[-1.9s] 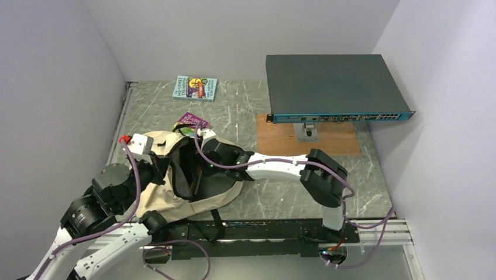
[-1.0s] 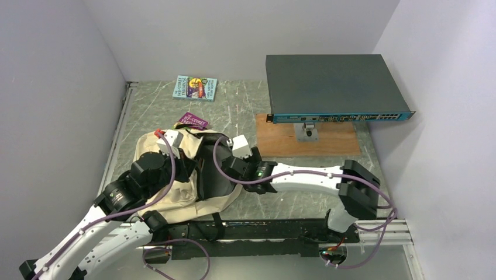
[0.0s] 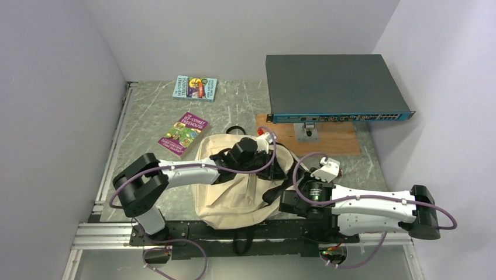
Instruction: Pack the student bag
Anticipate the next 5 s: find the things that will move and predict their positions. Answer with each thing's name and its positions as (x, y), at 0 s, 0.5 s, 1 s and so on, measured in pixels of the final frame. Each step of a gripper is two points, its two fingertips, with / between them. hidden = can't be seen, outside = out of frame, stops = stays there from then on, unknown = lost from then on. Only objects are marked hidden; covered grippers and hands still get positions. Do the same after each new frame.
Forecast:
light blue paperback book: (195, 88) (195, 88) (195, 88) (195, 88) (195, 88) (195, 88) (200, 89) (216, 94) stops
robot's left gripper: (282, 176)/(287, 178) (209, 142)/(227, 141) (157, 127)/(173, 115) (164, 130)/(179, 122) (167, 124)/(179, 112) (163, 88)/(171, 77) (178, 93)/(182, 83) (200, 102)/(206, 94) (188, 82)/(198, 75) (194, 95)/(200, 88) (198, 99)/(200, 97)
robot's right gripper: (308, 174)/(309, 174) (286, 162)/(309, 161) (208, 154)/(230, 141) (179, 152)/(196, 143) (190, 150)/(206, 141) (202, 150)/(219, 140) (207, 151)/(224, 141) (215, 143)/(233, 134) (222, 141)/(239, 132) stops

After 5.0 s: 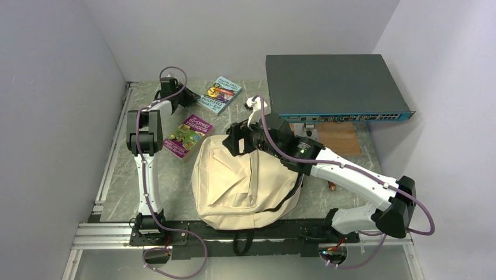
purple paperback book: (188, 136) (182, 147) (179, 153) stops
light blue paperback book: (219, 95) (217, 97) (216, 98) (217, 98) (217, 98) (217, 99) (216, 99) (216, 99) (190, 99) (183, 99) (183, 99)
robot's left gripper: (199, 99)/(200, 97) (193, 121)/(193, 121) (193, 113)/(199, 107) (202, 114)/(209, 108) (203, 112)/(203, 112) (189, 122)/(192, 120) (223, 81)/(230, 77) (235, 97)/(242, 91) (188, 114)/(195, 106) (184, 87)/(193, 81) (172, 82)/(176, 71)
robot's right gripper: (224, 141)/(241, 133) (224, 142)/(242, 134) (226, 145)/(243, 138) (228, 144)/(245, 136) (228, 143)/(245, 136) (228, 143)/(245, 136) (235, 140)/(252, 132) (237, 141)/(255, 133) (237, 142)/(254, 135) stops

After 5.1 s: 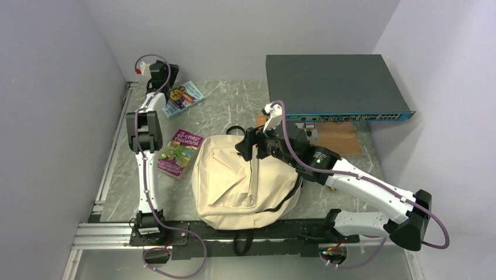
purple paperback book: (179, 153) (179, 153) (177, 162) (172, 181) stops
light blue paperback book: (183, 99) (183, 103) (177, 117) (167, 141) (164, 147) stops
robot's left gripper: (173, 77)/(178, 66) (180, 86)/(185, 76) (184, 102)/(191, 91) (176, 131)/(188, 120) (170, 148)/(187, 139) (179, 181)/(194, 176) (186, 178)/(187, 178) (174, 172)/(174, 172) stops
robot's right gripper: (237, 145)/(254, 138) (239, 146)/(256, 139) (239, 145)/(256, 138) (237, 149)/(254, 141) (218, 165)/(233, 152) (223, 164)/(239, 151) (227, 164)/(243, 152) (224, 166)/(240, 153) (194, 174)/(208, 165) (178, 194)/(189, 185) (171, 198)/(182, 191)

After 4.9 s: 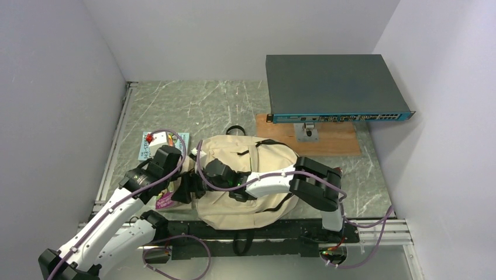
purple paperback book: (173, 185) (172, 185) (171, 185) (173, 186) (175, 186) (175, 178) (174, 171) (176, 170) (177, 168) (171, 156) (165, 134)
robot's left gripper: (172, 169)/(172, 169) (171, 169)/(171, 169) (166, 169)/(176, 166) (165, 172)/(182, 169) (162, 168)/(181, 161) (147, 165)/(165, 158) (166, 158)/(186, 165) (171, 153)/(184, 161) (168, 153)/(180, 163) (162, 154)/(163, 154) (142, 139)/(143, 139)
robot's right gripper: (172, 198)/(183, 190) (170, 199)/(177, 194) (173, 200)/(174, 199) (176, 200)/(177, 199) (181, 198)/(181, 197) (177, 178)/(178, 178) (179, 153)/(180, 154) (180, 150)/(181, 151) (179, 147)/(180, 148) (171, 138)/(180, 147) (205, 122)/(221, 111)

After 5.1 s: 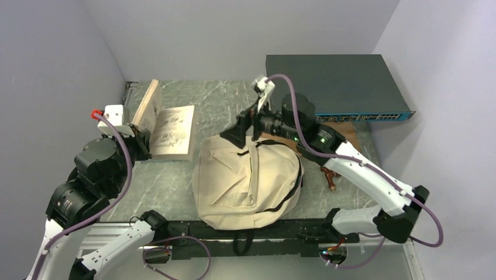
purple paperback book: (164, 126) (201, 114) (226, 111) (227, 133) (232, 146) (237, 140) (238, 124) (234, 119) (229, 129) (226, 137) (234, 145)
robot's left gripper: (149, 131)/(149, 131) (193, 123)/(194, 123) (211, 124)/(211, 124) (210, 148)/(210, 148) (212, 157)/(212, 157) (214, 154)/(213, 154) (199, 144)/(198, 154) (210, 133)/(212, 143) (210, 145)/(210, 147) (207, 149)/(206, 151) (211, 155)/(210, 158)
robot's right gripper: (220, 133)/(236, 117) (226, 146)/(239, 132) (227, 127)/(232, 125) (247, 136)/(245, 126) (258, 165)/(250, 152) (251, 155)/(250, 152) (254, 126)/(254, 126) (247, 128)/(247, 128) (247, 143)/(248, 141) (252, 151)/(249, 148) (253, 158)/(251, 154)

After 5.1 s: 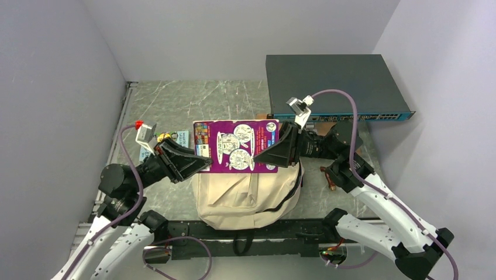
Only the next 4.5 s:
beige backpack: (246, 182) (246, 182) (248, 182) (233, 177) (215, 174) stops
purple paperback book: (236, 146) (268, 146) (315, 138) (318, 138) (307, 145) (308, 151) stops
light blue paperback book: (164, 147) (164, 147) (164, 147) (156, 145) (147, 142) stops
robot's left gripper: (213, 155)/(212, 157) (214, 160)/(227, 160) (236, 177)/(255, 180) (228, 162)/(230, 162) (197, 160)/(200, 160) (229, 151)/(245, 155) (243, 152)/(258, 154) (249, 158)/(261, 160) (244, 158)/(258, 161) (244, 166)/(257, 170)
robot's right gripper: (254, 157)/(253, 155) (276, 159)/(279, 156) (329, 153)/(334, 150) (324, 154)/(329, 152) (310, 160)/(315, 157) (313, 168)/(317, 165) stops

